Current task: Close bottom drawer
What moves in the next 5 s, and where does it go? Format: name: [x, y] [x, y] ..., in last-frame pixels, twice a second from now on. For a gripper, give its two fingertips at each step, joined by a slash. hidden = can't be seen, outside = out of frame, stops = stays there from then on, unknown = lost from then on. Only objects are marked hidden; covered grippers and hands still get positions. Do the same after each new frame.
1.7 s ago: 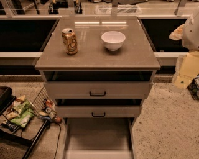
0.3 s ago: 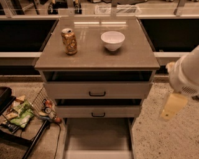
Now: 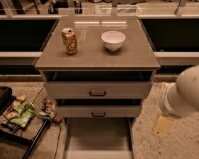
robot gripper with yellow fingers: [163, 84]/[156, 134] [159, 102]/[150, 149] [154, 110]/[145, 156] [148, 118]/[140, 158] [140, 136]/[134, 158] outside outside outside outside outside outside

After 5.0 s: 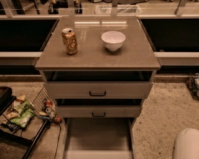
gray drawer with black handle: [98, 142] [98, 142] [98, 141] [98, 139] [98, 134] [99, 131] [99, 130] [99, 129] [99, 126] stops
robot gripper with yellow fingers: outside outside outside outside outside [109, 148]/[106, 157] [109, 145]/[106, 153] [110, 141]/[106, 148] [111, 136]/[108, 143] [112, 130]/[109, 136] [113, 127]/[110, 133]

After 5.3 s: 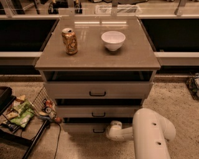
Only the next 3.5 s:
robot gripper with yellow fingers: [113, 126]/[110, 132] [113, 126]/[110, 133] [113, 126]/[110, 134] [113, 125]/[107, 142] [113, 126]/[107, 141] [115, 129]/[112, 136] [119, 132]/[117, 137] [127, 137]/[124, 142]

